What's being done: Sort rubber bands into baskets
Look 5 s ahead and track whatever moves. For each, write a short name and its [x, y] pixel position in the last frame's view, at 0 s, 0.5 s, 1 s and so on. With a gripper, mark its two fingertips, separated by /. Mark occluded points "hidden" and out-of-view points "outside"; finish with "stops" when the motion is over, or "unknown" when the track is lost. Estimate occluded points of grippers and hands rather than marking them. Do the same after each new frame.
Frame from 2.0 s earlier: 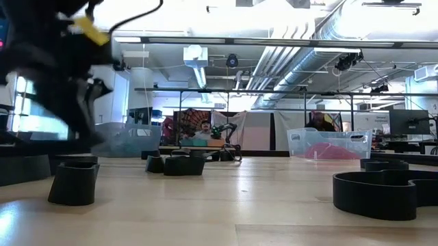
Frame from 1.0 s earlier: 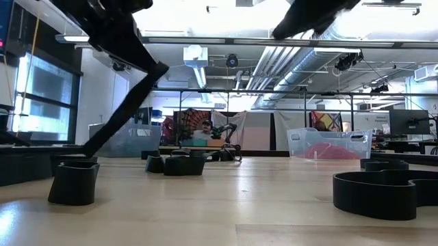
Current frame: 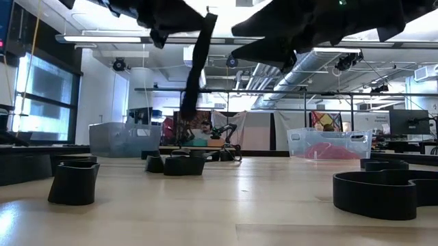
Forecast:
black rubber band: [198, 68] [218, 58] [229, 52] [256, 53] [396, 24] hidden hidden hidden hidden hidden hidden
robot's left gripper: [210, 27]/[210, 27] [228, 15]/[228, 15] [239, 4]/[239, 4] [230, 21]/[231, 16] [224, 30]/[225, 19] [223, 32]/[224, 22] [223, 32]/[224, 22] [222, 37]/[222, 28] [211, 39]/[210, 33] [209, 42]/[208, 38] [209, 43]/[208, 38]
robot's right gripper: [233, 32]/[234, 53] [225, 14]/[225, 39] [225, 25]/[225, 31] [245, 28]/[245, 28] outside outside outside outside outside/[435, 32] [396, 116]/[372, 118] [382, 157]/[357, 152]

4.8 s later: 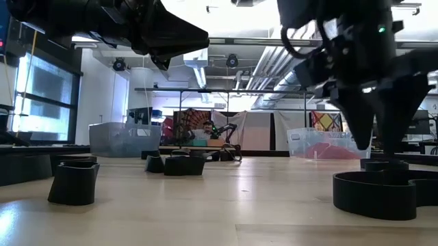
black rubber band: [385, 166] [385, 166] [385, 166] [376, 148] [372, 46] hidden hidden hidden hidden hidden hidden
robot's left gripper: [209, 43]/[208, 38] [209, 44]/[208, 40] [209, 44]/[208, 40] [209, 45]/[208, 41] [208, 46]/[207, 42] [208, 46]/[207, 42] [208, 46]/[207, 42] [208, 46]/[207, 42] [208, 47]/[208, 43] [197, 47]/[197, 47] [186, 83]/[186, 83]
robot's right gripper: [389, 153]/[366, 149] [385, 156]/[356, 154] [394, 172]/[375, 171] [363, 136]/[362, 136] [377, 17]/[377, 17] outside outside outside outside [377, 72]/[377, 72] [248, 104]/[248, 104]

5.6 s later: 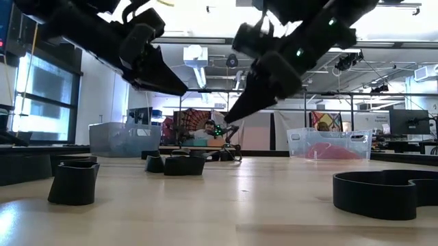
black rubber band: [204, 156] [204, 156] [204, 156] [204, 156] [204, 156] [205, 151] [217, 121] [220, 99] [224, 89] [248, 60] hidden
robot's left gripper: [185, 93]/[187, 90] [189, 103]/[193, 101] [185, 115]/[188, 115] [193, 138]/[199, 142] [193, 159]/[200, 163] [196, 159]/[196, 160] [206, 123]/[206, 123] [214, 103]/[214, 103] [213, 99]/[213, 99] [217, 94]/[216, 94] [210, 106]/[208, 106]
robot's right gripper: [226, 122]/[226, 122] [222, 99]/[222, 99] [224, 103]/[224, 103] [235, 113]/[235, 113] [236, 110]/[236, 110] [241, 109]/[241, 109] [237, 102]/[239, 102] [232, 93]/[234, 93] [234, 92]/[233, 96] [247, 63]/[246, 63] outside

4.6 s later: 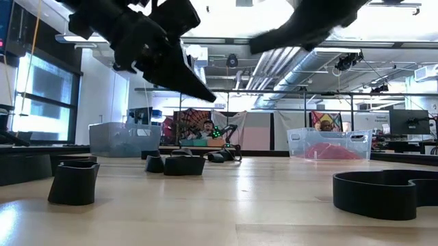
black rubber band: [151, 155] [151, 155] [151, 155] [151, 155] [151, 155] [151, 155] [151, 155] [153, 152] [175, 129] [207, 89] [219, 60]
robot's left gripper: [215, 99]/[214, 98] [208, 109]/[207, 110] [201, 120]/[201, 121] [188, 130]/[188, 132] [162, 139]/[164, 143] [159, 143]/[161, 146] [155, 153]/[156, 156] [155, 157]/[155, 158] [172, 132]/[172, 132] [210, 82]/[210, 81] [224, 45]/[224, 45]
robot's right gripper: [270, 46]/[270, 46] outside outside outside outside outside outside outside outside [338, 112]/[337, 112] [258, 92]/[261, 91]

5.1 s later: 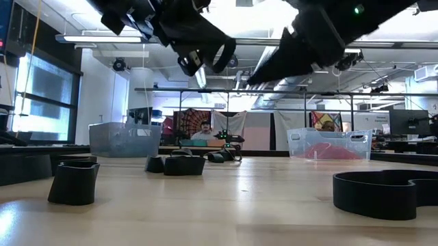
black rubber band: [221, 55] [223, 45] [250, 49] [338, 40] hidden hidden hidden hidden hidden hidden hidden
black rubber band: [155, 165] [155, 165] [155, 165] [155, 165] [155, 165] [155, 165] [155, 165] [156, 163] [159, 159] [208, 104] [232, 68]
robot's left gripper: [224, 42]/[224, 42] [229, 30]/[229, 30] [232, 49]/[230, 45] [232, 58]/[229, 47] [222, 74]/[217, 65] [201, 98]/[195, 94] [188, 116]/[180, 114] [165, 141]/[148, 146] [161, 161]/[154, 164] [210, 105]/[210, 105] [234, 70]/[234, 70]
robot's right gripper: [251, 83]/[254, 81] [230, 41]/[232, 41] [242, 47]/[242, 47] [314, 36]/[314, 36] outside outside outside outside outside/[433, 66] [323, 51]/[318, 59] [256, 53]/[258, 54]

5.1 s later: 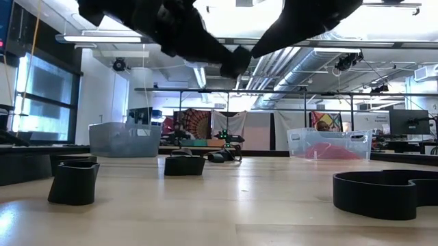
black rubber band: [235, 62] [242, 53] [273, 31] hidden hidden hidden hidden hidden hidden hidden hidden
black rubber band: [71, 165] [71, 165] [71, 165] [71, 165] [71, 165] [71, 165] [73, 166] [93, 135] [139, 101] [175, 84] [192, 73]
robot's left gripper: [237, 63]/[237, 63] [242, 53]/[242, 53] [231, 70]/[230, 68] [190, 58]/[181, 52] [140, 97]/[129, 94] [80, 149]/[67, 151] [60, 170]/[58, 170] [127, 110]/[127, 110] [171, 66]/[171, 66] [189, 41]/[189, 41] [203, 32]/[203, 32]
robot's right gripper: [253, 54]/[255, 54] [243, 48]/[244, 48] [270, 21]/[270, 21] outside outside outside outside [398, 39]/[376, 51] [251, 71]/[247, 77] [213, 44]/[214, 62] [200, 15]/[200, 37]

